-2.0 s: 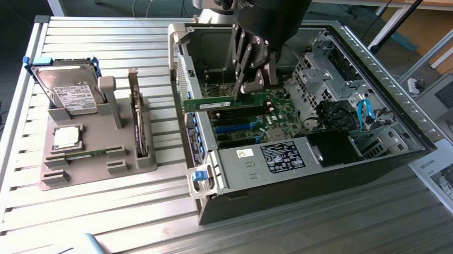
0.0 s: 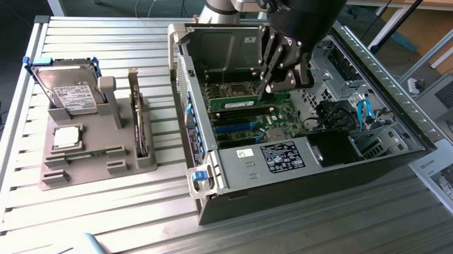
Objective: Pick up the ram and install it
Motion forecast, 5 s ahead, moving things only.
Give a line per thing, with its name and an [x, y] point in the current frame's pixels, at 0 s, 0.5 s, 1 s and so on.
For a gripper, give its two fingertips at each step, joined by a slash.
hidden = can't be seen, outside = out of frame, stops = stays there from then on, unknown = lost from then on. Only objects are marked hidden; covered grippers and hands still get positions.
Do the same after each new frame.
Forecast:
green RAM stick: [249, 102] [255, 102] [262, 101] [270, 101] [275, 101] [279, 100] [283, 100] stops
black robot gripper: [266, 99]/[265, 97] [272, 99]/[271, 97] [279, 99]/[279, 96] [287, 99]/[287, 96] [291, 99]/[291, 96] [295, 98]/[295, 95] [299, 98]/[299, 95] stops

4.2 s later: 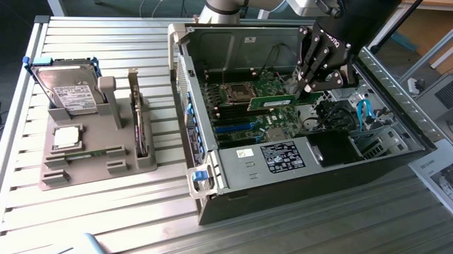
green RAM stick: [285, 100] [285, 99] [284, 97] [283, 95] [282, 93] [281, 91] [280, 89] [279, 88] [277, 85] [276, 83] [275, 82]
black robot gripper: [302, 98]/[301, 95] [301, 97]/[300, 94] [300, 95]/[300, 92] [299, 93]/[299, 90] [298, 91]/[297, 88] [297, 89]/[296, 86] [295, 87]/[295, 84] [294, 86]/[293, 83] [293, 83]/[292, 80] [292, 81]/[291, 78] [291, 79]/[290, 77]

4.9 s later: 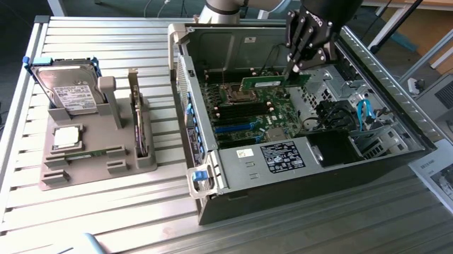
green RAM stick: [275, 82] [274, 80] [273, 79] [273, 78] [273, 78] [273, 78] [273, 78] [272, 77] [270, 75] stops
black robot gripper: [291, 80]/[290, 77] [290, 78]/[289, 75] [289, 77]/[288, 74] [288, 76]/[288, 73] [288, 76]/[287, 73] [287, 75]/[287, 73] [287, 75]/[287, 73] [287, 75]/[286, 72] [285, 73]/[285, 71] stops

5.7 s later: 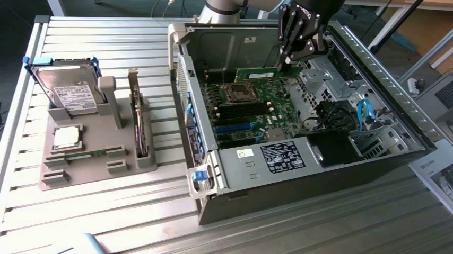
green RAM stick: [269, 73] [268, 73] [266, 74] [265, 74] [264, 74] [262, 73] [261, 73] [260, 74] [258, 75] stops
black robot gripper: [284, 71]/[283, 68] [283, 71]/[282, 68] [281, 72]/[281, 69] [280, 72]/[279, 69] [279, 71]/[278, 69] [277, 71]/[276, 68] [275, 71]/[274, 68] [274, 72]/[273, 69] [273, 73]/[272, 70] [271, 74]/[270, 71] [270, 75]/[269, 72]

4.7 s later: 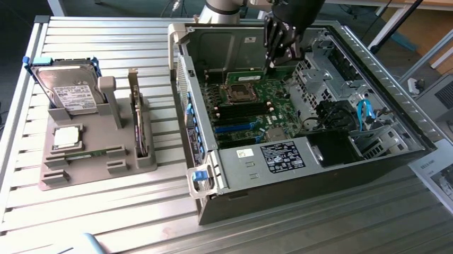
green RAM stick: [257, 76] [256, 78] [254, 79] [253, 81] [252, 82] [251, 84] [250, 86] [250, 88] [248, 90] [247, 92] [246, 94]
black robot gripper: [270, 74]/[270, 71] [269, 75]/[268, 73] [268, 77]/[267, 74] [266, 78]/[266, 76] [265, 80]/[264, 77] [264, 82]/[263, 80] [262, 84]/[262, 81] [262, 86]/[261, 83] [260, 88]/[260, 85] [259, 90]/[258, 88] [258, 92]/[257, 90]

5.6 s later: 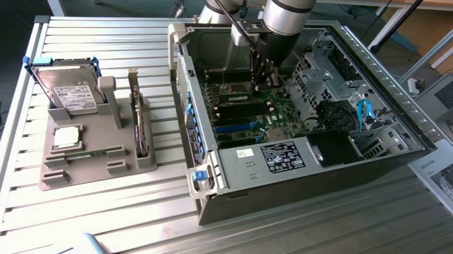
green RAM stick: [245, 97] [245, 97] [246, 98] [248, 98] [248, 100] [248, 102] [248, 104] stops
black robot gripper: [256, 95]/[256, 92] [256, 95]/[256, 93] [257, 96]/[257, 94] [259, 97]/[258, 95] [260, 98]/[259, 96] [259, 101]/[259, 99] [259, 102]/[258, 100] stops

